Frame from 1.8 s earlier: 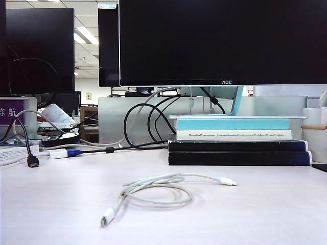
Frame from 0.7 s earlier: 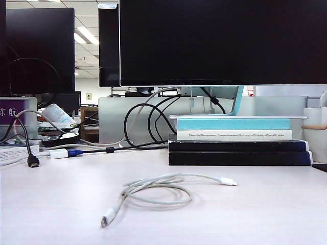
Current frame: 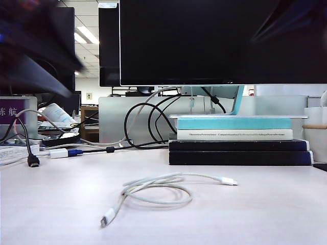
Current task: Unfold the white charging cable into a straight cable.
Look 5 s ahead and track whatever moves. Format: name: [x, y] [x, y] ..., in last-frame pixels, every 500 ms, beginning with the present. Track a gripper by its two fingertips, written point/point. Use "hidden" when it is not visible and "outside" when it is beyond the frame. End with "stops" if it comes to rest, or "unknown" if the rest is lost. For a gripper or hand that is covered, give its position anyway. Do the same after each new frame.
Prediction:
white charging cable: [157, 191] [157, 191] [157, 191] [157, 191] [157, 191] [157, 190] [155, 178] [154, 113] [177, 51] [169, 21] [160, 10]
robot's left gripper: [61, 90]/[79, 70] [100, 129]/[121, 124] [94, 139]/[111, 137] [92, 145]/[105, 141] [94, 143]/[108, 139] [99, 141]/[114, 135] [99, 141]/[114, 135] [84, 124]/[106, 130] [104, 42]/[129, 34] [129, 23]/outside [138, 9]/outside
robot's right gripper: [255, 38]/[255, 39] [232, 114]/[243, 125] [226, 142]/[242, 144] [215, 148]/[227, 153] [201, 166]/[214, 168] [191, 182]/[201, 182] [191, 179]/[192, 179] [180, 78]/[181, 78] outside outside outside

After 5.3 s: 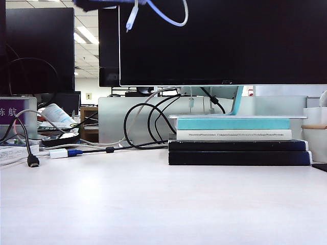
white charging cable: [156, 8] [138, 4] hidden hidden [97, 54] [97, 36] [78, 17] [102, 9] [151, 2] [142, 6] [125, 10]

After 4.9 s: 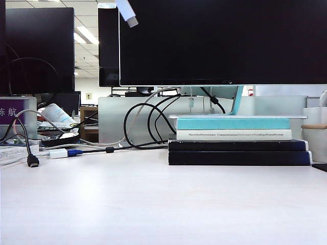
white charging cable: [126, 11] [123, 5] [155, 12] [135, 13] [154, 14] [162, 10] [151, 11] [151, 6] [161, 8] [148, 12] [153, 44]

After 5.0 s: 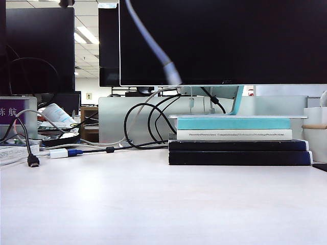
white charging cable: [153, 44] [143, 23] hidden hidden [148, 15] [129, 25] [130, 27] hidden hidden [156, 122] [144, 115]

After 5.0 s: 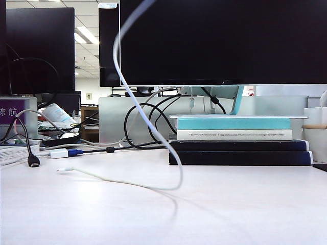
white charging cable: [143, 115] [175, 104] [208, 123] [207, 184] [220, 203] stops
robot's left gripper: outside outside outside [66, 31]/[71, 29] [77, 28]/[81, 26] [83, 24]/[87, 21] [87, 20]/[91, 17] [121, 120]/[123, 119] [133, 139]/[127, 153] [120, 153]/[92, 168] [147, 150]/[122, 168]
robot's right gripper: outside outside outside outside outside outside [282, 19]/[304, 40] [296, 77]/[318, 87] outside [326, 117]/outside [319, 115]/outside

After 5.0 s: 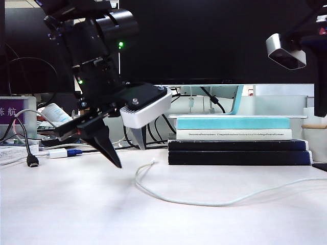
white charging cable: [220, 201] [220, 201] [223, 202] [222, 183] [199, 180] [171, 174] [164, 168] [171, 178] stops
black HDMI cable: [25, 141] [25, 141] [25, 141] [25, 141] [24, 141] [22, 141] [19, 142] stops
robot's left gripper: [147, 151]/[122, 169] [147, 166]/[121, 183] [151, 177]/[140, 185] [142, 167]/[141, 168] [106, 175]/[105, 176] [41, 164]/[41, 165] [34, 152]/[34, 152] [50, 141]/[53, 157] [67, 56]/[83, 64] [15, 5]/[29, 0] outside
robot's right gripper: [319, 115]/outside [315, 115]/outside [305, 111]/[325, 124] [300, 110]/[320, 123] [291, 104]/[311, 120] [284, 98]/[304, 117] [295, 106]/[316, 121] outside outside outside outside

